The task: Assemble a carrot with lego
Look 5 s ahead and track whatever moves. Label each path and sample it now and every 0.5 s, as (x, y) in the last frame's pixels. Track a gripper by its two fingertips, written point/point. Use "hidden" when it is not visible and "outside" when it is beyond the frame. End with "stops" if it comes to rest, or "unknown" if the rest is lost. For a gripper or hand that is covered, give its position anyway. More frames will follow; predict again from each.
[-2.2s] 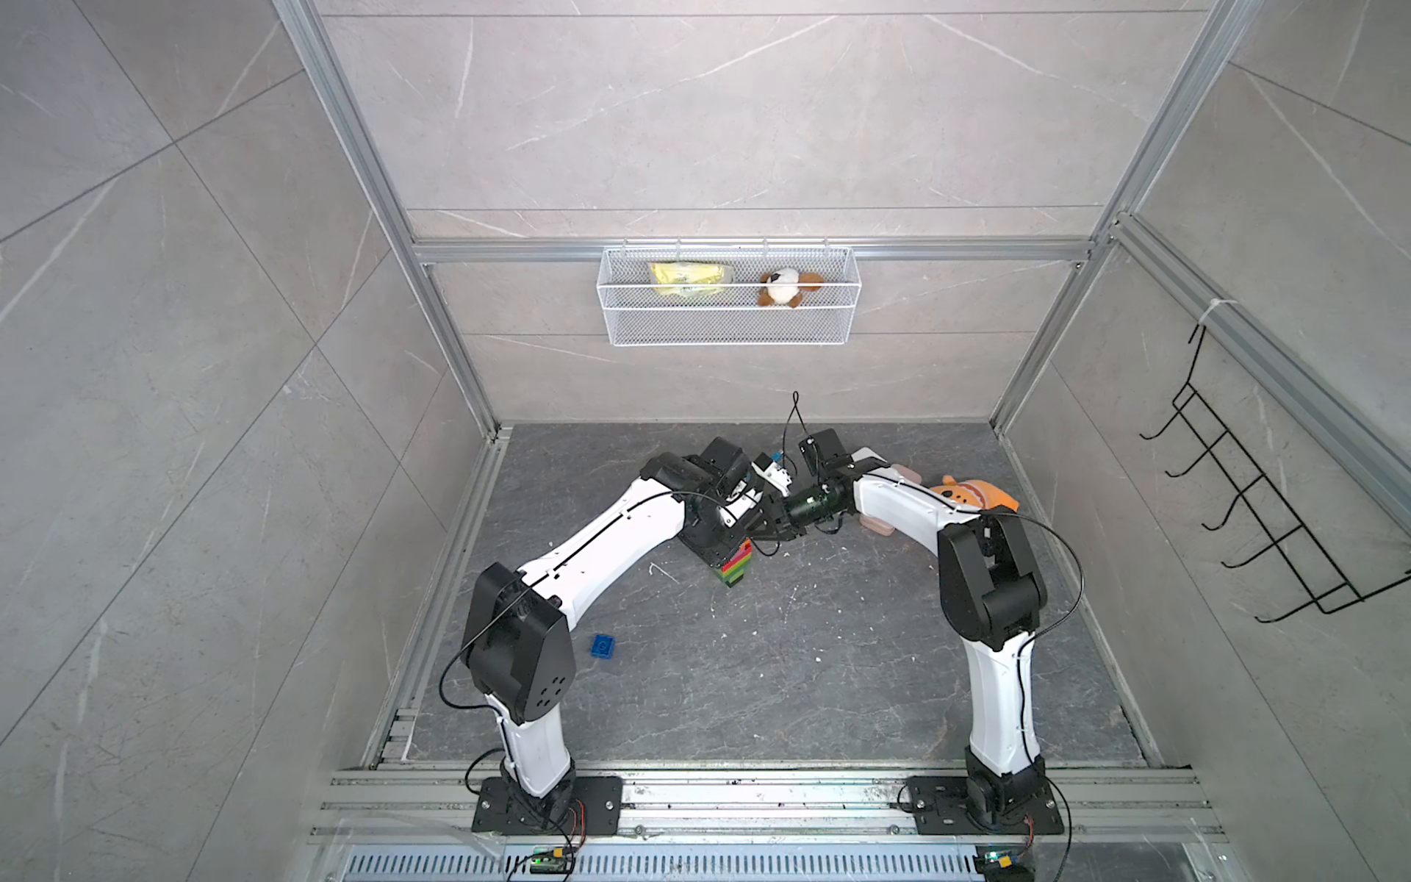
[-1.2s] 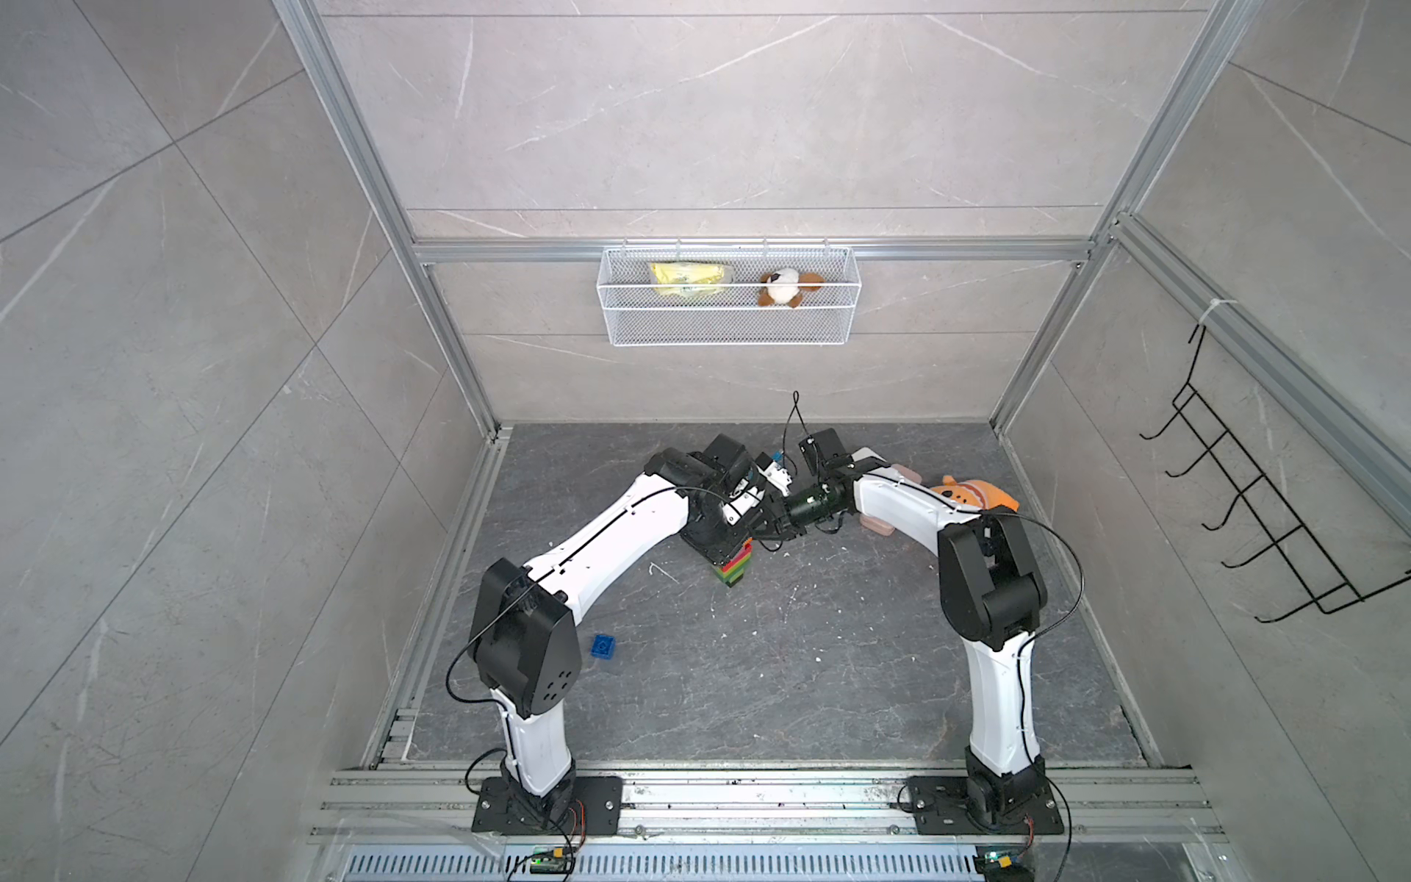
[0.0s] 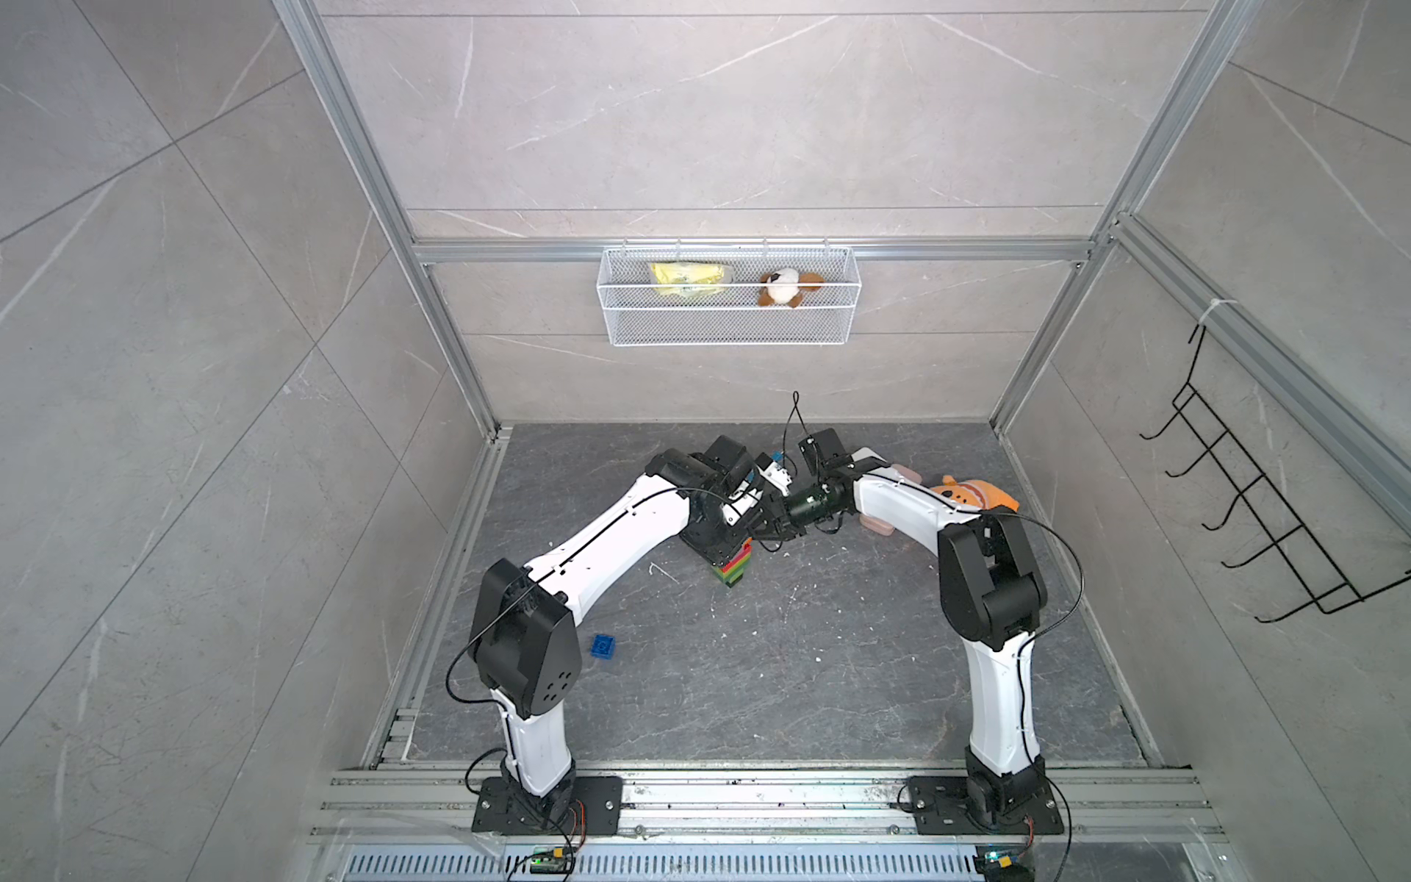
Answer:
robot's left gripper: (710, 545)/(724, 556) (710, 548)/(723, 559) (714, 549)/(727, 560) (715, 548)/(728, 559) (714, 547)/(728, 557) (714, 546)/(729, 557) (714, 541)/(736, 559) (716, 527)/(741, 547) (658, 514)/(688, 524) (571, 496)/(601, 488) (554, 483)/(586, 472)
robot's right gripper: (736, 533)/(744, 536) (736, 533)/(744, 535) (736, 533)/(743, 535) (737, 533)/(743, 535) (736, 533)/(742, 535) (736, 532)/(743, 534) (733, 534)/(741, 537) (733, 533)/(744, 537) (751, 511)/(766, 512) (674, 639)/(690, 605) (617, 674)/(634, 634)

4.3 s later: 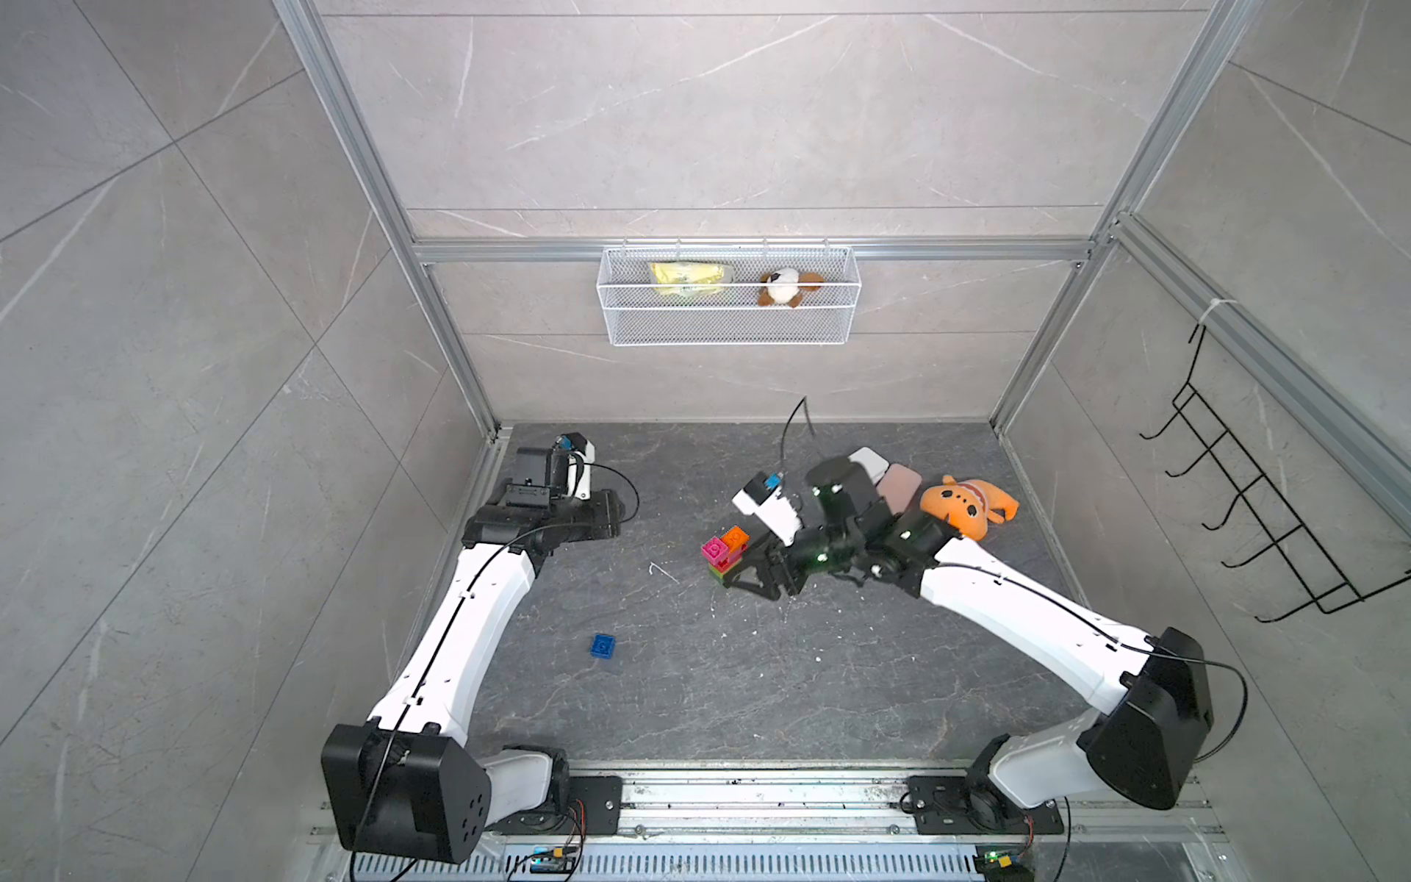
blue lego brick: (602, 646) (602, 646) (602, 646) (601, 647) (600, 648) (604, 650) (699, 617) (800, 558) (809, 567) stops
robot's left gripper: (594, 513)/(625, 510) (553, 485)/(586, 474) (556, 482)/(589, 472) (556, 481)/(589, 472) (558, 481)/(591, 472) (558, 487)/(593, 477) (602, 499)/(642, 498) (689, 528)/(734, 554) (704, 545)/(736, 567) (713, 545)/(738, 563) (719, 554)/(735, 566)
robot's right gripper: (726, 579)/(743, 557) (632, 679)/(649, 640) (594, 663)/(610, 625) (592, 661)/(601, 635) (597, 661)/(605, 639) (602, 662)/(609, 644) (704, 623)/(711, 604) (798, 565)/(809, 554) (803, 574)/(814, 564) stops

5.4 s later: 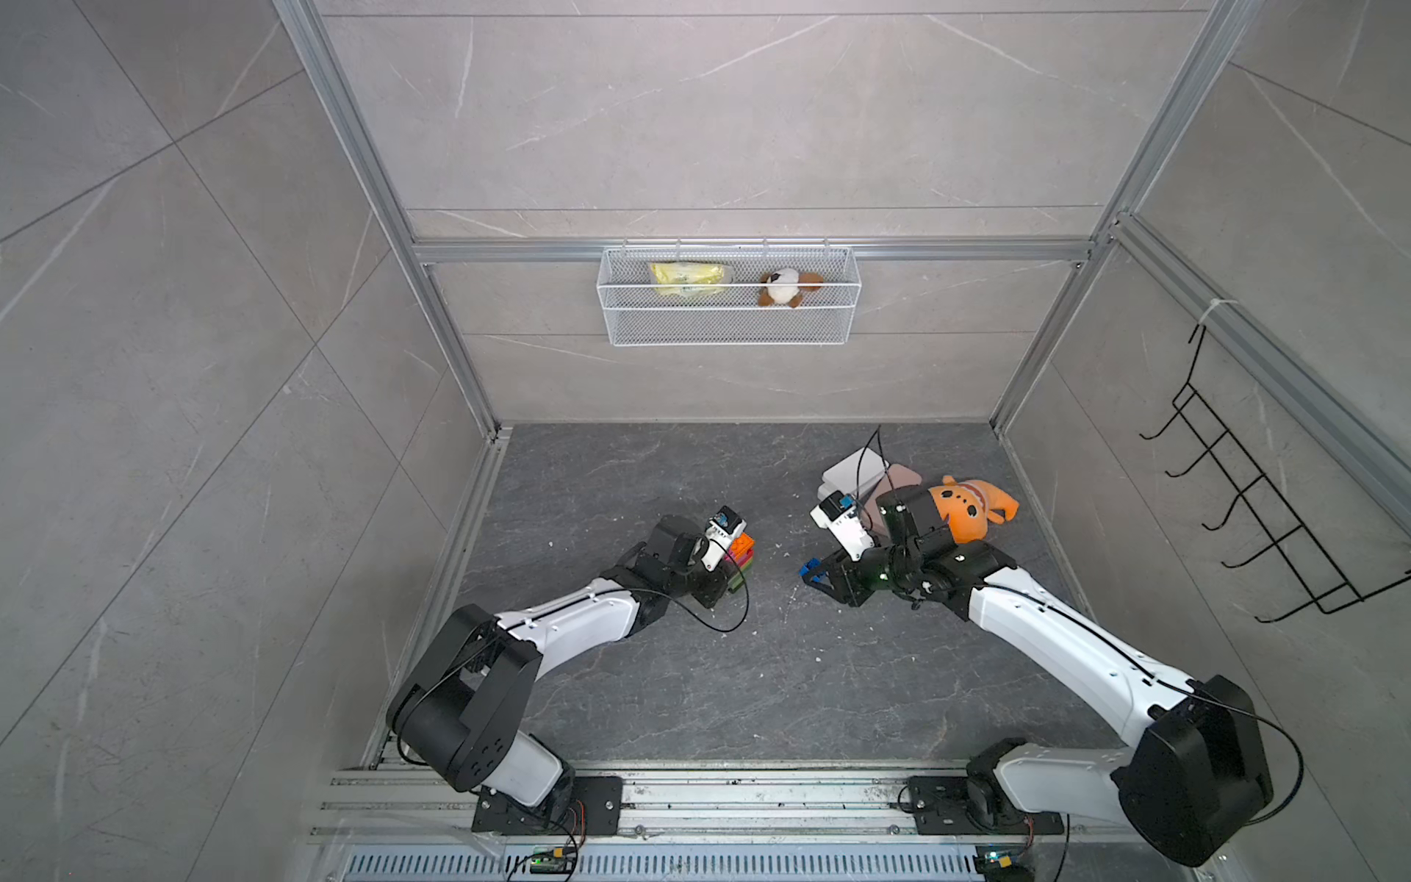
multicolored lego stack: (736, 560) (754, 600) (751, 616) stops
blue lego brick: (811, 571) (827, 573) (815, 585) (806, 596) (800, 604) (794, 605) (786, 603) (778, 604) stops
robot's left gripper: (725, 558)/(738, 569) (742, 591)/(748, 609) (742, 612)/(744, 631) (741, 613)/(742, 634) (739, 601)/(744, 637) (726, 586)/(739, 631) (701, 564)/(731, 574) (696, 601)/(725, 597) (701, 610)/(728, 604) stops
robot's right gripper: (806, 578)/(817, 569) (821, 579)/(832, 571) (816, 585)/(827, 575) (799, 614)/(806, 599) (795, 619)/(802, 603) (790, 619)/(796, 601) (780, 617)/(782, 597) (777, 620)/(777, 600) stops

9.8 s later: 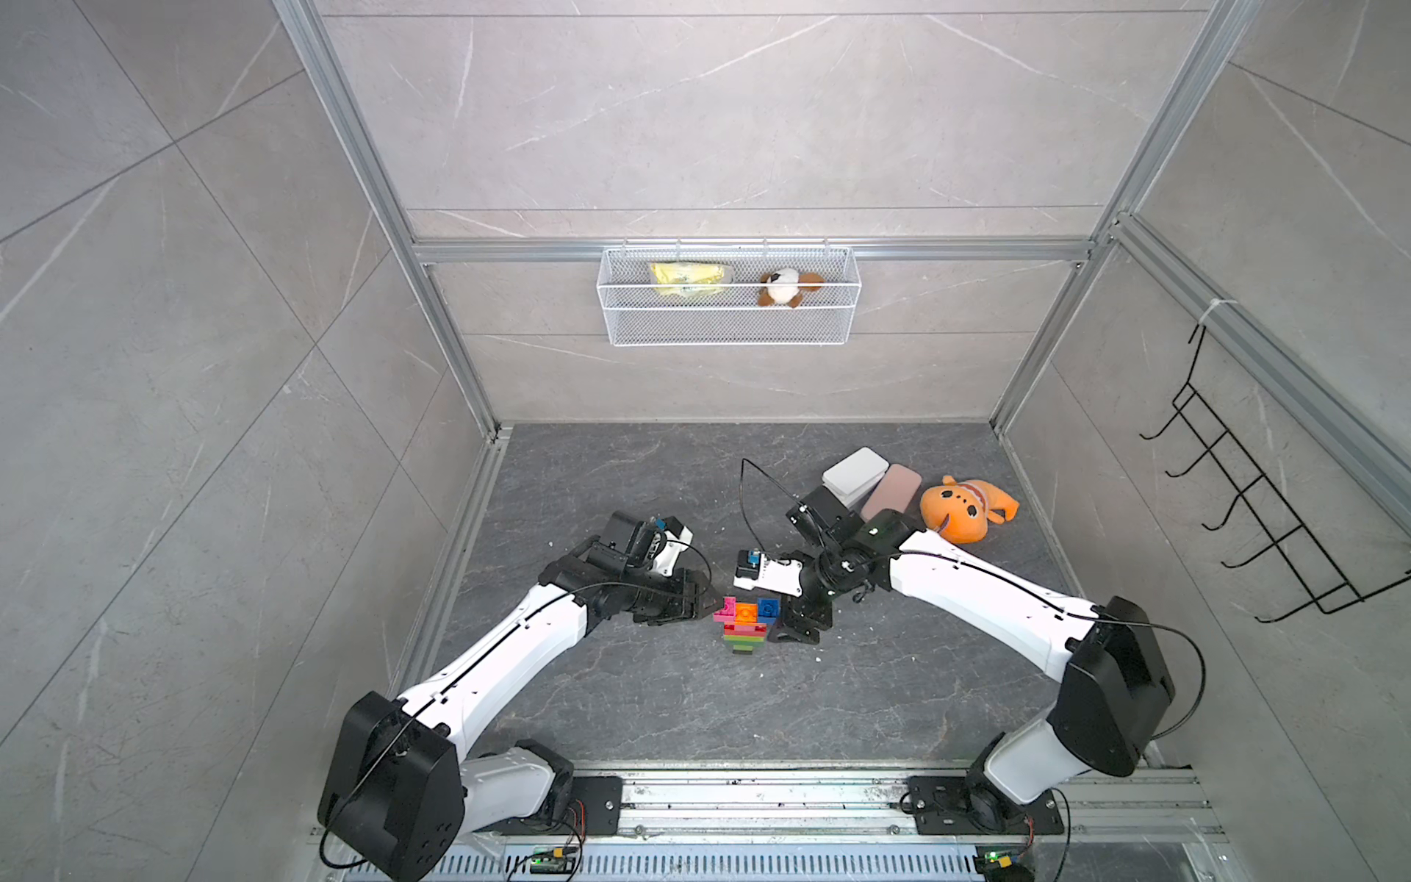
multicolored lego stack: (745, 626) (745, 626) (745, 626) (745, 626) (745, 626) (741, 628) (735, 631) (733, 642) (739, 653) (747, 656) (752, 655)
robot's left gripper: (695, 608)/(722, 604) (698, 587)/(726, 584) (700, 574)/(728, 571) (699, 567)/(728, 564) (697, 568)/(726, 565) (695, 564)/(724, 562) (644, 513)/(676, 505) stops
robot's right gripper: (772, 639)/(775, 593) (776, 654)/(789, 602) (752, 645)/(764, 595) (743, 640)/(752, 599) (742, 637)/(747, 609) (744, 637)/(747, 618) (736, 610)/(743, 602) (731, 623)/(740, 626) (735, 633)/(747, 638) (743, 631)/(763, 641) (761, 627)/(789, 636)

